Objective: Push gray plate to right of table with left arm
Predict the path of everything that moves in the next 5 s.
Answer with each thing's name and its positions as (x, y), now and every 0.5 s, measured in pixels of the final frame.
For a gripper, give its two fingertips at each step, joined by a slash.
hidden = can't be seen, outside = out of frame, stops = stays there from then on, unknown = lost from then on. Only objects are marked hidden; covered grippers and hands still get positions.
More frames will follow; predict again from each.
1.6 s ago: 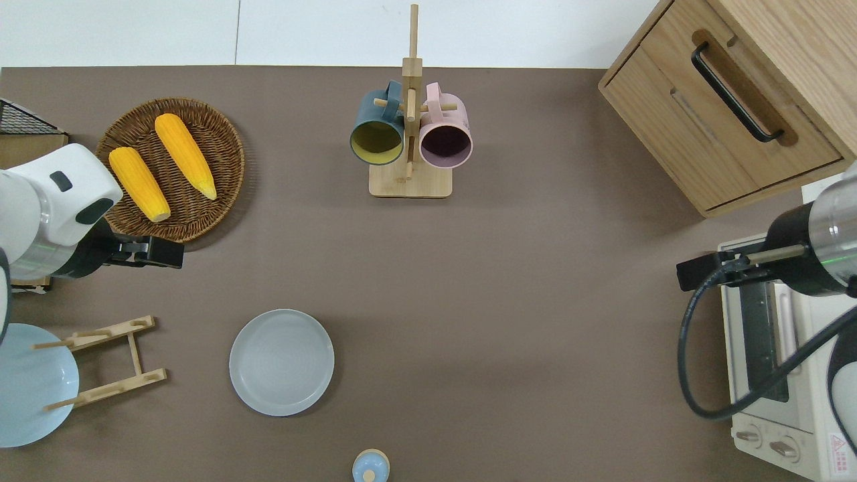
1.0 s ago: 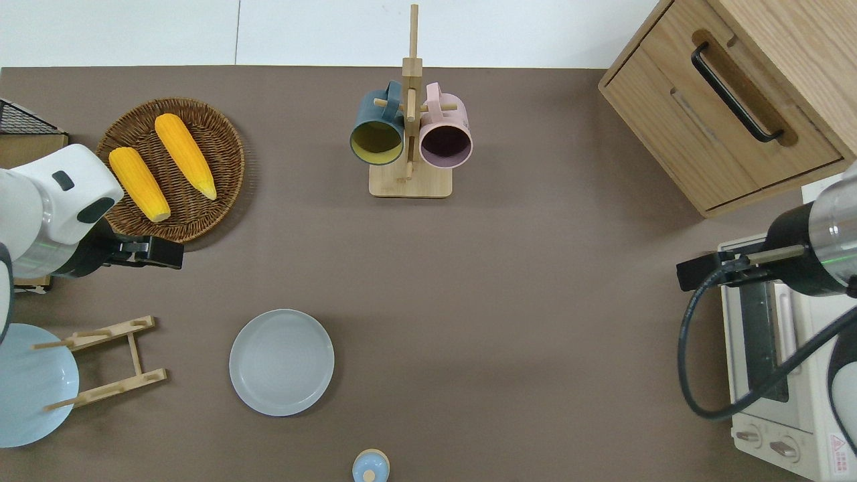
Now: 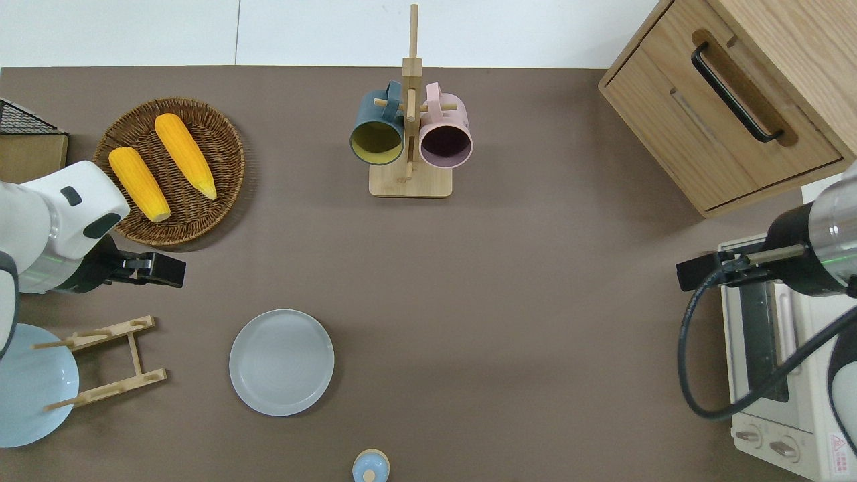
gray plate: (281, 363) (281, 363) (281, 363) (281, 363) (281, 363) (281, 363) (281, 363) (287, 363) (292, 363) (294, 362) (307, 360)
robot's left gripper: (179, 280)/(114, 278) (189, 306)/(127, 303) (217, 329)/(160, 325) (240, 347)/(188, 342) (247, 353)/(196, 349) (257, 357)/(208, 351) (264, 356)/(217, 350) (257, 354)/(236, 352) (248, 353)/(245, 352) (248, 353)/(246, 353) (264, 355)/(262, 355)

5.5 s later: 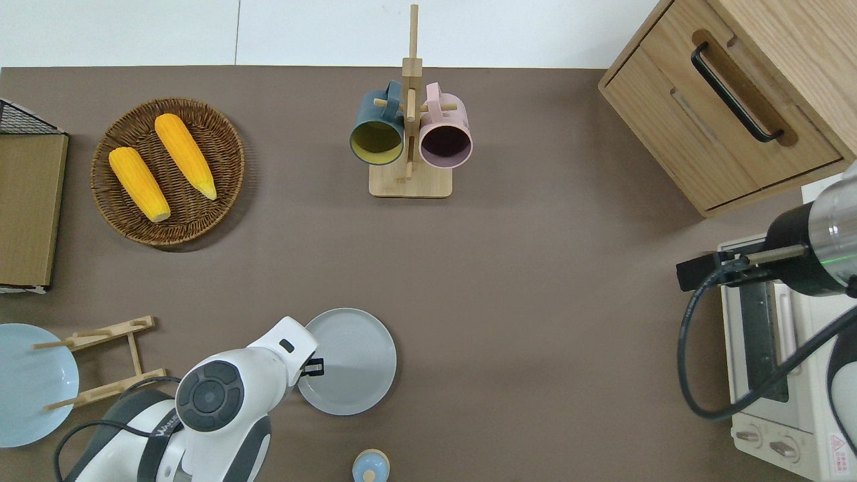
gray plate: (345, 361) (358, 364) (417, 370) (494, 363) (525, 356) (544, 351) (552, 349) stops
robot's left gripper: (299, 365)/(297, 365) (346, 378)/(344, 378) (401, 383)/(399, 384) (451, 381)/(449, 381) (488, 373)/(486, 374) (508, 370)/(507, 371) (513, 369)/(504, 373) (527, 360)/(488, 380) (517, 336)/(475, 361) (477, 296)/(429, 321) (412, 272)/(354, 294)

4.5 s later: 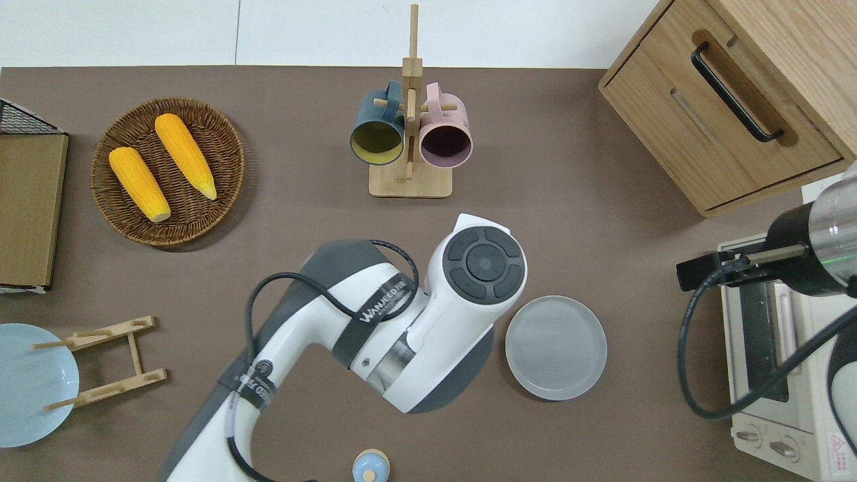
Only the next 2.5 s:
robot's left gripper: (473, 294)/(424, 318) (406, 271)/(348, 293) (313, 247)/(244, 263) (212, 229)/(138, 233) (139, 231)/(65, 235) (156, 260)/(85, 263)

